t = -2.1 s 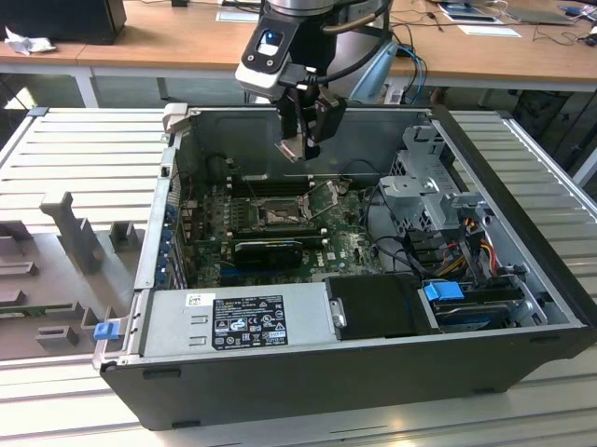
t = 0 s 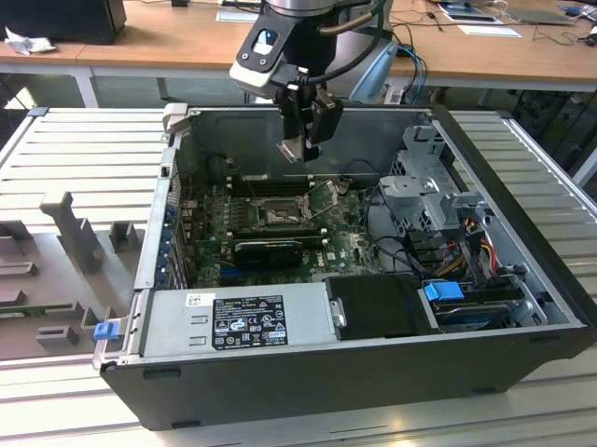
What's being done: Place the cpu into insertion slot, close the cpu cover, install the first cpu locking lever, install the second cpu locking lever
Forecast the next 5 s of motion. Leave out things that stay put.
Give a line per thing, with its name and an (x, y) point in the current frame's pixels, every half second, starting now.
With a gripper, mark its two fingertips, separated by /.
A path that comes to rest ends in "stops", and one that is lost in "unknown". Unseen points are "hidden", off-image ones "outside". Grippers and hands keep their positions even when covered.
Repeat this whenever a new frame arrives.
square silver CPU: (299, 149) (300, 149) (300, 150) (300, 150) (300, 151) (300, 152) (300, 155) (300, 157) (299, 159) stops
gripper: (308, 160)/(293, 141) (308, 160)/(293, 141) (307, 160)/(293, 142) (307, 161)/(294, 142) (307, 162)/(295, 143) (306, 164)/(297, 144) (305, 166)/(297, 147) (305, 169)/(296, 149) (305, 171)/(296, 151) stops

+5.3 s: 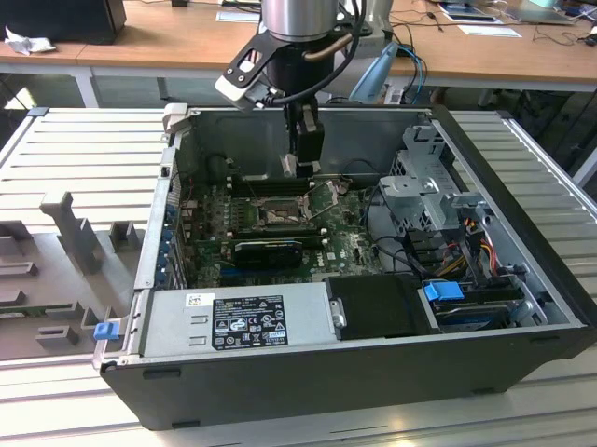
square silver CPU: (300, 165) (300, 166) (300, 167) (300, 168) (300, 168) (300, 169) (300, 170) (299, 171) (299, 175) (299, 178) (299, 182)
gripper: (303, 177)/(298, 157) (303, 178)/(298, 158) (303, 179)/(298, 159) (303, 180)/(297, 159) (303, 180)/(297, 160) (303, 181)/(297, 161) (303, 182)/(297, 162) (303, 183)/(297, 163) (302, 185)/(297, 165) (301, 191)/(297, 171) (300, 194)/(296, 174)

